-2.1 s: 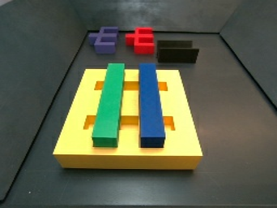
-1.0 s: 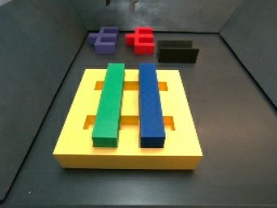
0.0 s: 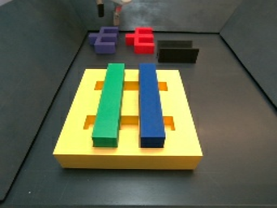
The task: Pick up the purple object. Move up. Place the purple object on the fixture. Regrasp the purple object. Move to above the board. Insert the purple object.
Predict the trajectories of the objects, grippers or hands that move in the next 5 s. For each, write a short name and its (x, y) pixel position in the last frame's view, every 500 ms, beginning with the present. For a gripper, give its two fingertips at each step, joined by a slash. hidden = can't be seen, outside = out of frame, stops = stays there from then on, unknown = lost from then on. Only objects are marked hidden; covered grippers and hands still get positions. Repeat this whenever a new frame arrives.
robot gripper: (101, 16)/(116, 25) (91, 18)/(101, 27) (89, 21)/(95, 31) (90, 25)/(92, 35) (92, 29)/(90, 39) (95, 30)/(90, 41) (95, 31)/(89, 42) (95, 31)/(90, 41) (96, 31)/(90, 42) (95, 33)/(90, 43) (94, 33)/(90, 44)

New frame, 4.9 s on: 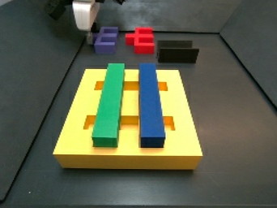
purple three-pronged block: (105, 40) (105, 40) (105, 40) (107, 39) (106, 39) (107, 38) (106, 29) (106, 28) (109, 23) (110, 20) (111, 21)
robot gripper: (94, 33)/(90, 44) (94, 33)/(90, 43) (93, 36)/(91, 40) (95, 35)/(93, 40) (94, 36)/(92, 40) (95, 34)/(93, 38) (93, 25)/(91, 29) (93, 24)/(91, 27) (92, 17)/(93, 21) (92, 13)/(95, 16) (92, 12)/(99, 15)

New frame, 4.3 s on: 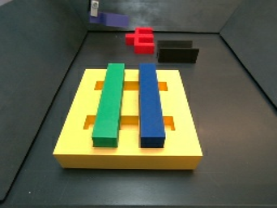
purple three-pronged block: (110, 20) (111, 21) (111, 22) (112, 23) (118, 20) (123, 17) (141, 18) (153, 20) (163, 26) (172, 34) (179, 35)
robot gripper: (92, 13)/(94, 16) (92, 12)/(98, 15) (93, 11)/(101, 14) (93, 10)/(105, 13) (102, 6)/(115, 9) (112, 3)/(125, 5) (132, 5)/(146, 6) (144, 8)/(159, 8) (156, 16)/(170, 16) (166, 27)/(180, 26) (174, 29)/(188, 28)

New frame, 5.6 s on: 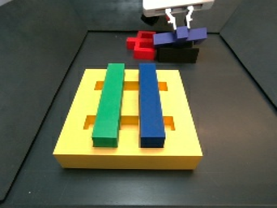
robot gripper: (175, 30)/(189, 28) (174, 35)/(188, 33) (166, 33)/(196, 30) (170, 29)/(202, 28) (173, 28)/(204, 28) (176, 27)/(207, 28) (177, 25)/(207, 25) (177, 21)/(209, 19) (177, 18)/(210, 16) (175, 21)/(207, 20) (169, 35)/(200, 33)

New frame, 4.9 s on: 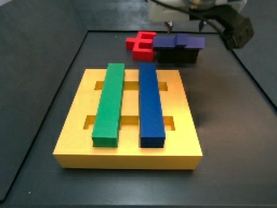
purple three-pronged block: (179, 43) (179, 43) (179, 43) (179, 43) (179, 42) (180, 41) (181, 38) (184, 17) hidden hidden hidden
robot gripper: (169, 33)/(200, 31) (168, 41)/(198, 40) (165, 42)/(195, 41) (164, 43)/(193, 42) (170, 41)/(191, 40) (175, 39)/(188, 39) (176, 36)/(190, 35) (181, 12)/(196, 12) outside outside outside

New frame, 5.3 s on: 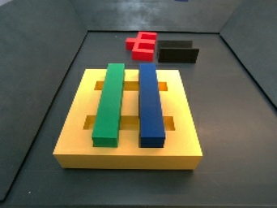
purple three-pronged block: (181, 0) (162, 5) (143, 10) (136, 34) (131, 62) (128, 86) (128, 92) (128, 98) (128, 103) stops
robot gripper: outside outside outside outside outside (112, 73)/(142, 72) (113, 80)/(142, 79) (114, 88)/(142, 87) (114, 94)/(142, 93) stops

